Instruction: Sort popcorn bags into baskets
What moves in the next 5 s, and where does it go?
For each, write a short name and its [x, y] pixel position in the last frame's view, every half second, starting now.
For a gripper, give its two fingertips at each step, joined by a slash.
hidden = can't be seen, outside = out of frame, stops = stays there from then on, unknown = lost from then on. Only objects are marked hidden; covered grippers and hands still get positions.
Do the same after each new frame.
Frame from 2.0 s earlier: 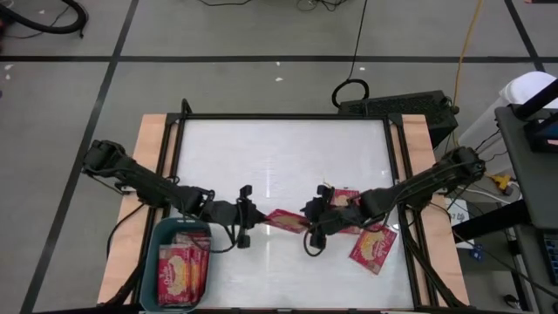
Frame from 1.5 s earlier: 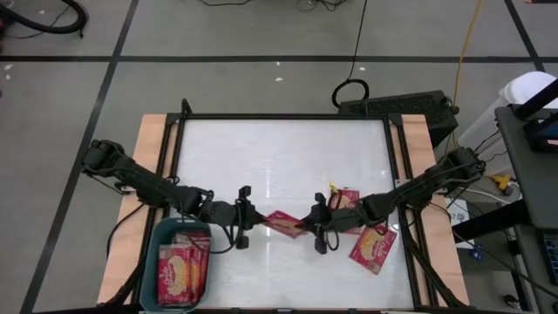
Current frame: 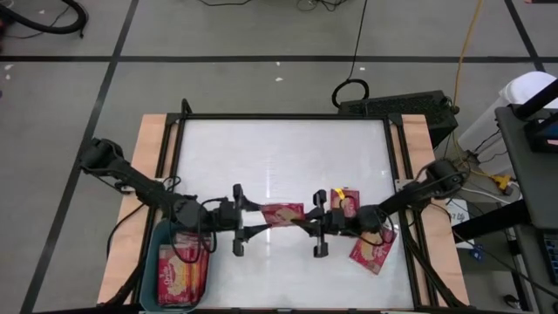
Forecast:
red popcorn bag: [282, 215] [276, 220] [252, 237] [216, 257] [190, 268] [177, 270] [176, 271] [179, 273] stops
robot's left gripper: [271, 208]/[272, 225] [272, 223]/[272, 227] [248, 235]/[247, 238] [207, 260]/[206, 261] [185, 264]/[185, 266] [174, 263]/[175, 264] [168, 263]/[171, 266] [172, 252]/[173, 257] [200, 265]/[200, 269] [189, 258]/[189, 259] [181, 255]/[181, 255]
robot's right gripper: [292, 219]/[292, 219] [285, 221]/[285, 220] [281, 232]/[282, 223] [281, 237]/[282, 229] [282, 240]/[282, 231] [282, 240]/[282, 232] [282, 242]/[282, 234] [282, 242]/[282, 234] [282, 239]/[282, 231] stops

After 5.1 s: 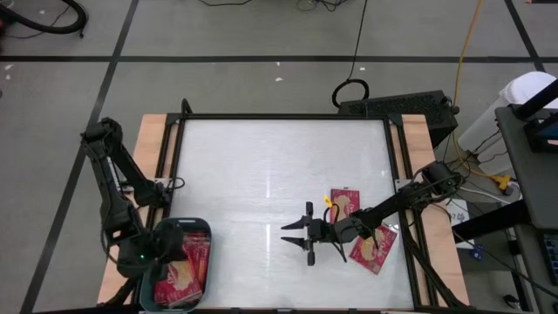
red popcorn bag: [345, 211] [345, 211] [345, 211] [345, 211] [345, 211] [345, 211] [343, 211] [339, 211] [339, 211] [334, 211] [323, 213]
robot's left gripper: [187, 259]/[187, 259] [187, 283]/[187, 284] [172, 287]/[172, 287] [206, 255]/[206, 256] [237, 215]/[237, 217] [245, 212]/[245, 214] [245, 214]/[245, 216] [245, 214]/[246, 216] [246, 213]/[246, 215] [248, 213]/[248, 214] [261, 205]/[261, 206]
robot's right gripper: [281, 237]/[281, 229] [281, 237]/[281, 229] [281, 237]/[281, 229] [293, 224]/[295, 217] [334, 208]/[338, 203] [357, 202]/[364, 199] [345, 197]/[355, 193] [332, 196]/[339, 193] [324, 192]/[332, 185] [321, 196]/[325, 192] [307, 198]/[307, 197]

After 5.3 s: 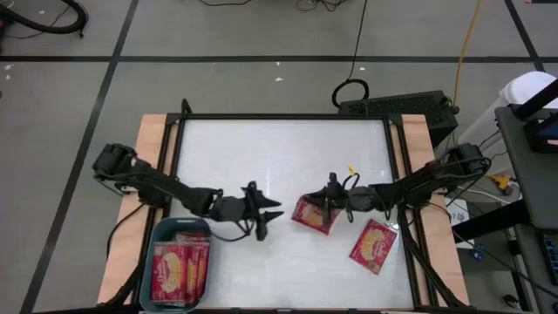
red popcorn bag: [316, 214] [308, 209] [303, 206] [294, 200] [285, 195] [279, 192] [279, 195] [280, 198] [278, 205] [274, 214] [281, 225]
robot's left gripper: [281, 205]/[283, 213] [293, 199]/[297, 216] [296, 205]/[297, 207] [287, 208]/[287, 209] [267, 200]/[268, 202] [263, 193]/[263, 195] [263, 197]/[264, 200] [263, 200]/[263, 203] [265, 202]/[265, 204] [252, 212]/[252, 224] [260, 212]/[261, 228]
robot's right gripper: [303, 198]/[303, 198] [303, 195]/[303, 194] [297, 195]/[297, 194] [305, 202]/[307, 194] [307, 206]/[309, 197] [287, 212]/[287, 201] [283, 211]/[283, 200] [286, 208]/[286, 198] [287, 207]/[287, 198] [284, 214]/[284, 213] [294, 226]/[294, 225]

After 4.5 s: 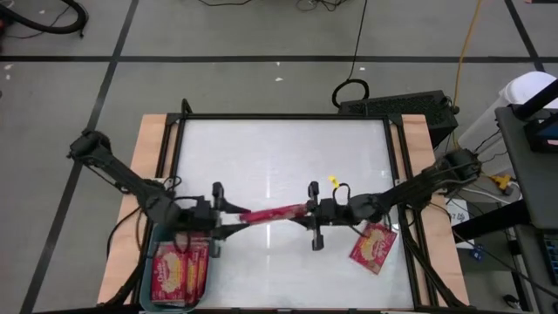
red popcorn bag: [274, 214] [281, 225] [283, 229] [281, 227] [256, 234] [218, 250] [187, 267] [172, 275] [169, 277] [174, 275] [176, 277]
robot's left gripper: [252, 212]/[252, 224] [260, 212]/[261, 228] [276, 221]/[277, 235] [279, 231]/[279, 234] [250, 234]/[250, 234] [210, 246]/[211, 247] [182, 259]/[182, 259] [161, 274]/[162, 275] [153, 278]/[154, 280] [136, 279]/[138, 282] [193, 263]/[193, 263]
robot's right gripper: [284, 214]/[284, 213] [294, 226]/[294, 225] [298, 229]/[298, 228] [296, 228]/[296, 227] [291, 221]/[291, 214] [299, 220]/[299, 211] [310, 219]/[310, 211] stops

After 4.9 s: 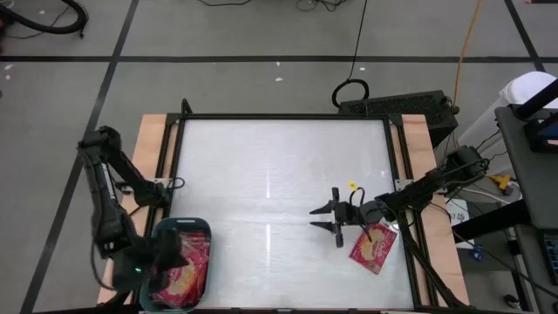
red popcorn bag: [373, 247] [373, 247] [373, 247] [372, 246] [369, 245] [360, 240] [350, 235] [343, 231] [343, 231] [340, 226] [335, 224]
robot's left gripper: [188, 264]/[188, 264] [185, 263]/[185, 264] [179, 265]/[179, 265] [214, 237]/[214, 238] [240, 227]/[240, 228] [252, 228]/[252, 228] [252, 227]/[252, 227] [259, 225]/[259, 225] [262, 227]/[262, 227] stops
robot's right gripper: [309, 223]/[309, 214] [308, 222]/[308, 214] [304, 232]/[305, 224] [325, 247]/[327, 240] [358, 243]/[363, 236] [358, 241]/[361, 237] [331, 231]/[334, 227] [346, 254]/[346, 248] [348, 257]/[343, 245] [334, 243]/[334, 243] [338, 257]/[335, 248]

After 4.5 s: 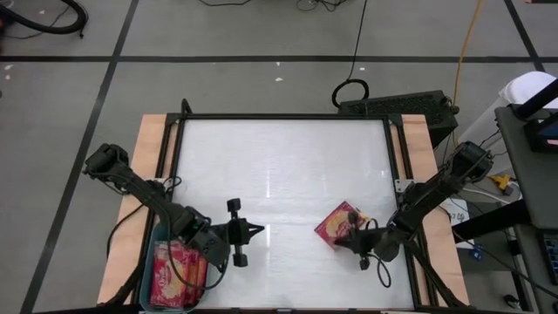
red popcorn bag: [340, 226] [335, 224] [331, 221] [326, 219] [310, 229] [309, 233] [307, 241] [301, 256] [297, 268] stops
robot's left gripper: [264, 227]/[264, 227] [265, 228]/[265, 228] [266, 225]/[266, 226] [275, 229]/[275, 231] [294, 219]/[295, 235] [298, 230]/[297, 237] [295, 239]/[295, 240] [286, 254]/[286, 254] [283, 266]/[283, 266] [280, 276]/[280, 276] [284, 266]/[283, 266]
robot's right gripper: [334, 243]/[334, 243] [338, 257]/[335, 248] [331, 245]/[330, 243] [314, 232]/[314, 232] [303, 232]/[303, 232] [300, 237]/[300, 237] [303, 241]/[302, 239] [312, 245]/[312, 233] [309, 240]/[306, 228] [297, 266]/[285, 255] [298, 276]/[290, 271]

